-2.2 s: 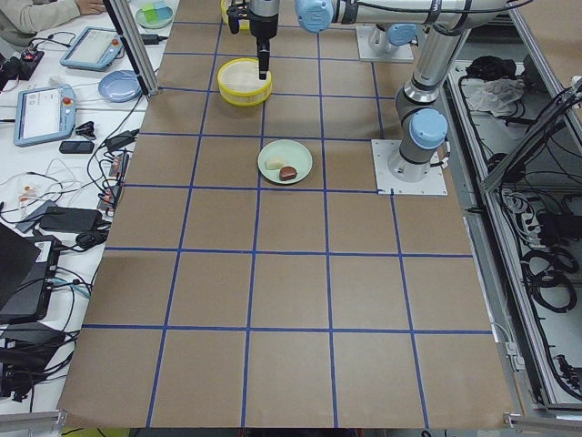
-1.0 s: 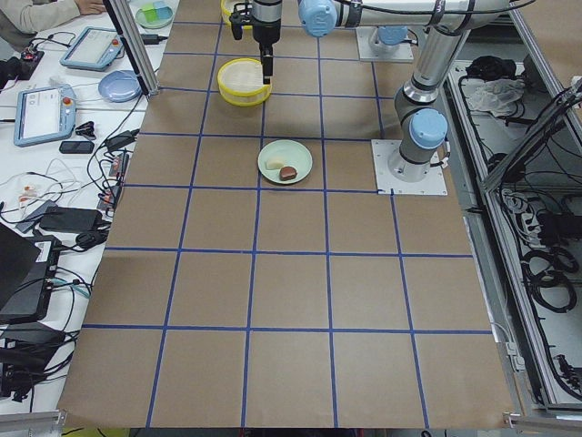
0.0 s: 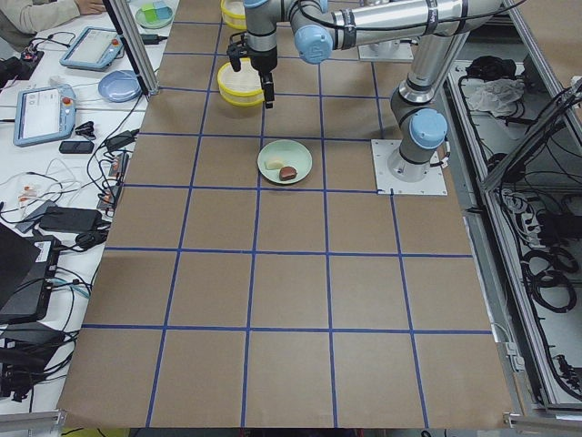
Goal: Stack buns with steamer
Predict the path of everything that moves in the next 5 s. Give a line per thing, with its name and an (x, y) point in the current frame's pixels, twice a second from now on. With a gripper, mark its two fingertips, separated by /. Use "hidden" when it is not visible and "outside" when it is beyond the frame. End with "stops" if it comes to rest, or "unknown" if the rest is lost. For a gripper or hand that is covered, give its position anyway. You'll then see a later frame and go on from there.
pale cream bun: (274, 163) (274, 163) (274, 163) (274, 163) (274, 163) (274, 163) (264, 139) (255, 115) (245, 90) stops
robot's left gripper: (270, 108)/(265, 89) (273, 134)/(269, 116) (270, 155)/(267, 138) (271, 165)/(270, 148) (280, 164)/(279, 153) (280, 160)/(280, 158) (251, 132)/(251, 131) (232, 93)/(231, 92) (245, 86)/(245, 85) (251, 86)/(251, 85) (252, 87)/(252, 84)
robot's right gripper: outside outside (250, 4)/outside (251, 3)/(251, 1) outside outside outside outside outside stops

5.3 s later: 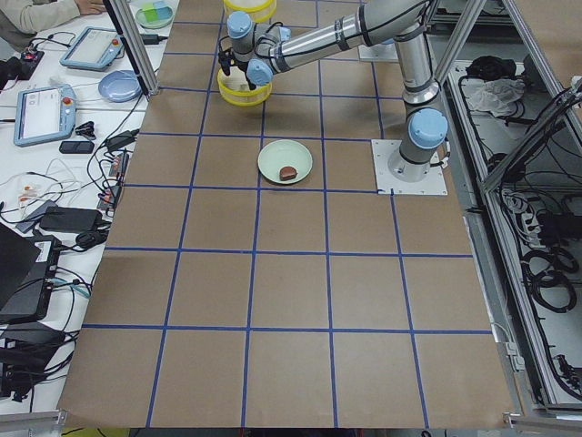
brown bun: (287, 173) (287, 173) (287, 173) (287, 173) (287, 173) (287, 173) (287, 173) (284, 171) (272, 165) (260, 160) (251, 142)
yellow steamer tier: (250, 5) (249, 6) (246, 22) (242, 41) (240, 56) (242, 63) (242, 66) stops
robot's left gripper: (253, 90)/(250, 79) (244, 91)/(239, 72) (234, 123)/(231, 104) (255, 158)/(251, 138) (279, 166)/(274, 147) (289, 173)/(283, 156) (290, 178)/(285, 162) (290, 175)/(286, 165) (286, 172)/(285, 168) (263, 162)/(262, 160) (250, 147)/(250, 145)
robot's right gripper: outside outside (253, 3)/(253, 2) (251, 29)/(251, 28) (251, 46)/(251, 45) (252, 52)/(253, 50) (253, 54)/(253, 53) stops

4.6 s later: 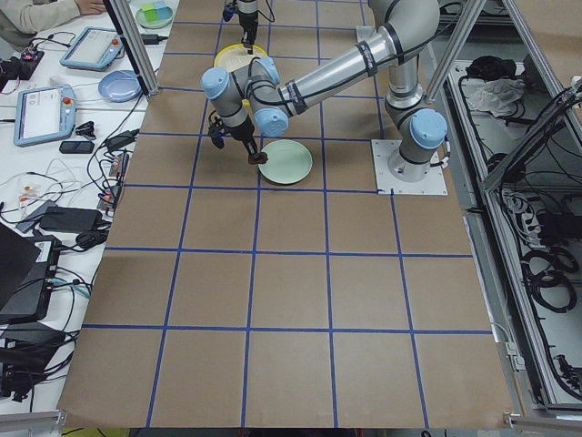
brown bun: (257, 158) (250, 137) (243, 116) (241, 87) (239, 61) (243, 66) (246, 72) stops
robot's left gripper: (259, 159)/(258, 157) (249, 143)/(248, 141) (244, 118)/(244, 116) (239, 83)/(238, 81) (244, 60)/(243, 58) (245, 61)/(244, 59) (244, 68)/(241, 58) (244, 71)/(238, 52) (235, 88)/(231, 70) (247, 98)/(246, 82) (257, 82)/(256, 64)
robot's right gripper: (253, 57)/(253, 56) (253, 57)/(254, 56) (250, 56)/(254, 50) (251, 27)/(255, 19) outside outside outside outside stops

